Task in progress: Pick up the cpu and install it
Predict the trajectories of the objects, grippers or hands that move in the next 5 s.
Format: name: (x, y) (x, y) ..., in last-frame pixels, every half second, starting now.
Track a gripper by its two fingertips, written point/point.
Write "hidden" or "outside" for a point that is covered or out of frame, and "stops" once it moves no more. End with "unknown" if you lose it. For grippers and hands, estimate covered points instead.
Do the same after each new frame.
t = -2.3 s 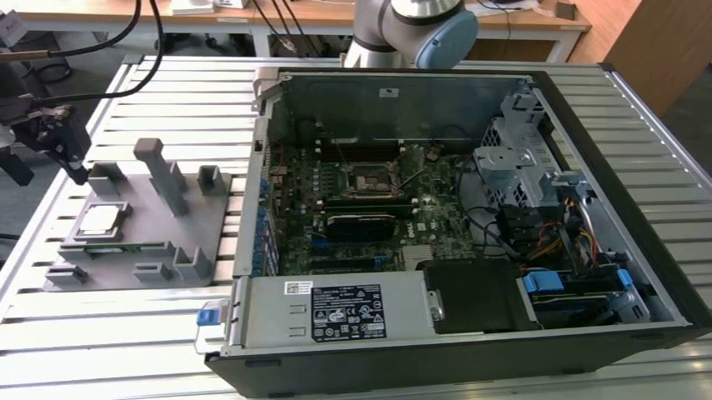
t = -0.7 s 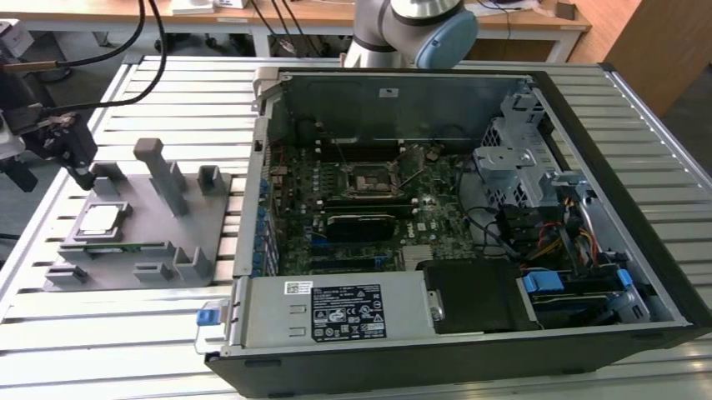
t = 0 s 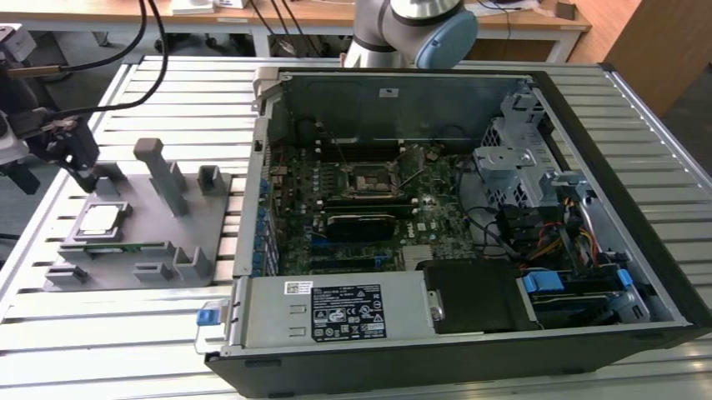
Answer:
black two-finger gripper: (32, 192)/(90, 191) (35, 195)/(93, 193) (37, 197)/(95, 196) (40, 200)/(97, 199) (43, 202)/(100, 201) (47, 203)/(102, 202) (50, 205)/(105, 204) (53, 206)/(107, 205) (56, 208)/(109, 207) (58, 210)/(111, 209) (61, 212)/(113, 211)

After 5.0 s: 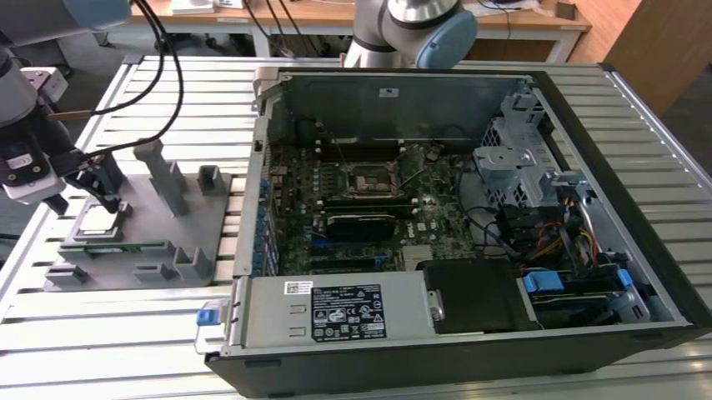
black two-finger gripper: (61, 212)/(113, 211) (63, 213)/(114, 212) (64, 214)/(116, 213) (66, 215)/(117, 213) (67, 215)/(118, 214) (69, 216)/(118, 215) (71, 217)/(119, 216) (72, 218)/(120, 217) (74, 219)/(121, 218) stops

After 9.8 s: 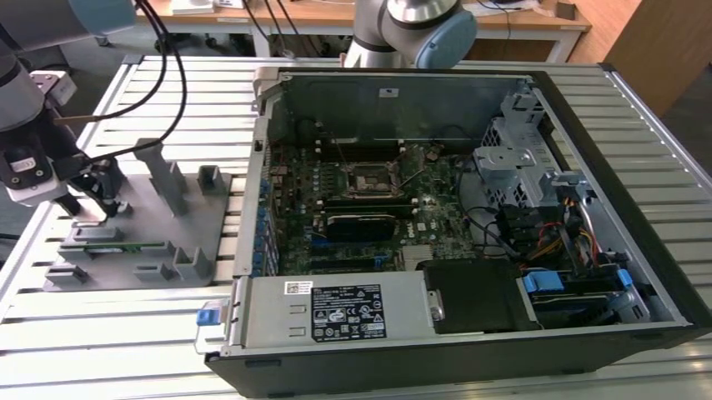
silver square CPU: (92, 212) (91, 210) (90, 209) (90, 208) (89, 208) (89, 207) (88, 206) (86, 205) (85, 203) stops
black two-finger gripper: (75, 213)/(112, 214) (72, 211)/(110, 212) (72, 210)/(109, 211) (71, 210)/(109, 211) (70, 209)/(109, 210) (70, 208)/(108, 209) (69, 207)/(107, 208) (68, 206)/(106, 207) (66, 205)/(105, 206) stops

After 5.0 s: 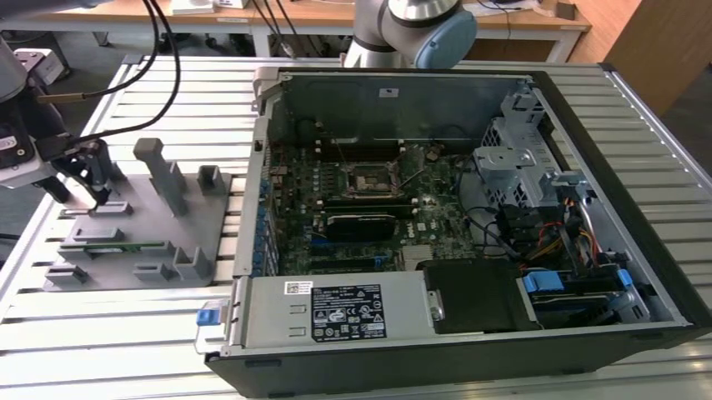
silver square CPU: (81, 200) (80, 198) (78, 197) (77, 194) (76, 193) (75, 191) (73, 190) (73, 188) stops
black two-finger gripper: (62, 201)/(101, 202) (61, 200)/(100, 201) (59, 198)/(99, 199) (58, 197)/(98, 198) (57, 195)/(97, 196) (56, 193)/(96, 194) (55, 191)/(95, 192) (53, 190)/(94, 191) stops

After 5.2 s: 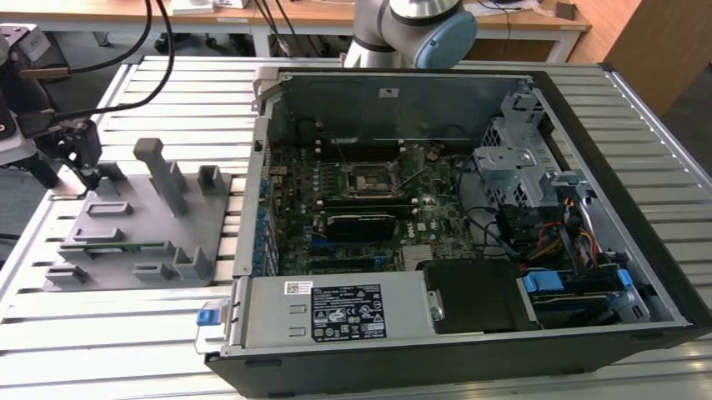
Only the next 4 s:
silver square CPU: (69, 184) (68, 183) (67, 181) (66, 180) (65, 178) (63, 177) (62, 175) stops
black two-finger gripper: (50, 186)/(91, 187) (48, 184)/(90, 185) (47, 182)/(89, 184) (46, 181)/(88, 182) (44, 179)/(87, 181) (43, 178)/(87, 179) (42, 176)/(86, 177) stops

